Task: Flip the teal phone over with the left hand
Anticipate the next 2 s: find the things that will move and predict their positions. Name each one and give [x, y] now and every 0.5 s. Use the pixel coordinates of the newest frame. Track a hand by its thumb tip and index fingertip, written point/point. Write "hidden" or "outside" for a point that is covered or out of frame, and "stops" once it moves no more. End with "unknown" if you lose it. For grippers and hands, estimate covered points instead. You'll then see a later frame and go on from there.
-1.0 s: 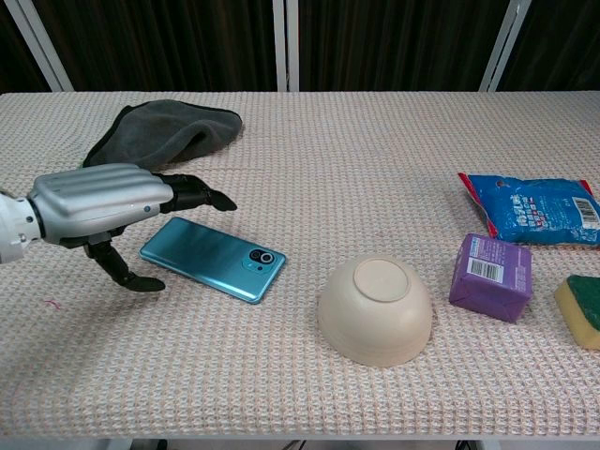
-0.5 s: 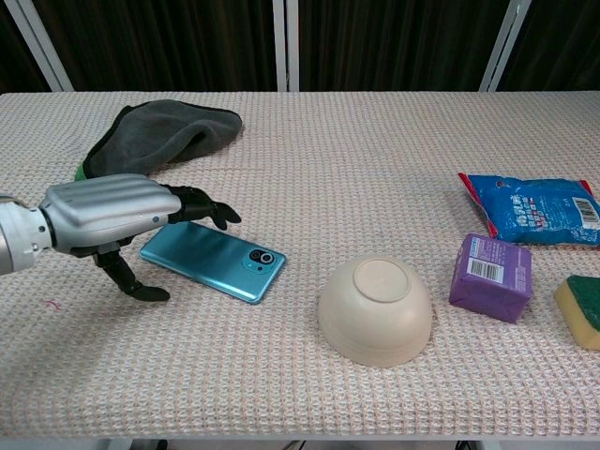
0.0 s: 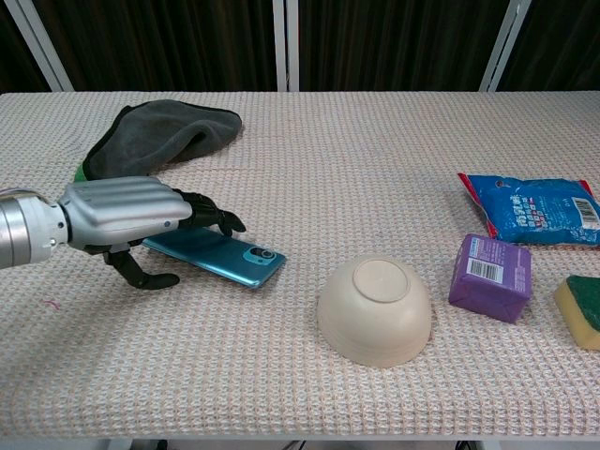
teal phone: [214, 253] [224, 233] [240, 215] [228, 226] [225, 228]
left robot hand: [178, 279]/[231, 234] [199, 238]/[228, 224] [227, 196]/[223, 191] [201, 129]/[225, 41] outside

